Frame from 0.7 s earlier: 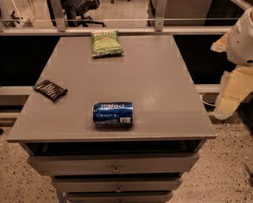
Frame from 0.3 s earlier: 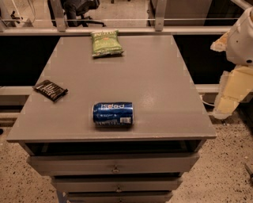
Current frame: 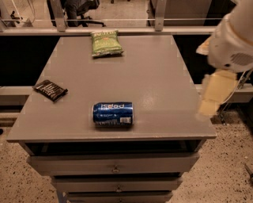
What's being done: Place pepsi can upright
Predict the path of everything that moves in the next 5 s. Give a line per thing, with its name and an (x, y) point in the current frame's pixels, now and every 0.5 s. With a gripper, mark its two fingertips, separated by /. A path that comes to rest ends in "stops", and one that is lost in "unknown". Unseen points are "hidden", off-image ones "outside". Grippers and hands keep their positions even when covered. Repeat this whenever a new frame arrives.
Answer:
blue pepsi can: (113, 114) (113, 114) (113, 114) (113, 114) (113, 114) (114, 113) (114, 112) (116, 100) (124, 83) (133, 70) (137, 69)
robot gripper: (202, 117)/(198, 50) (155, 126)/(157, 63) (129, 131)/(134, 71) (114, 134)/(120, 78) (104, 135)/(111, 84) (103, 131)/(109, 93) (101, 126)/(106, 102) (101, 112)/(107, 89) (108, 93)/(115, 71) (117, 77)/(124, 56) (123, 74)/(127, 52)

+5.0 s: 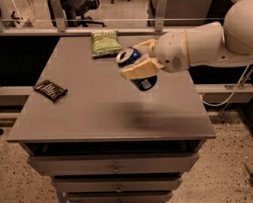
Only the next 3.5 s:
blue pepsi can: (137, 69) (134, 73) (133, 80) (132, 87) (132, 90) stops
robot gripper: (123, 74)/(127, 52) (123, 78)/(126, 56) (123, 83)/(126, 63) (123, 89)/(125, 70) (124, 96)/(126, 74) (134, 100)/(135, 71) (160, 98)/(160, 59) (185, 96)/(184, 47)

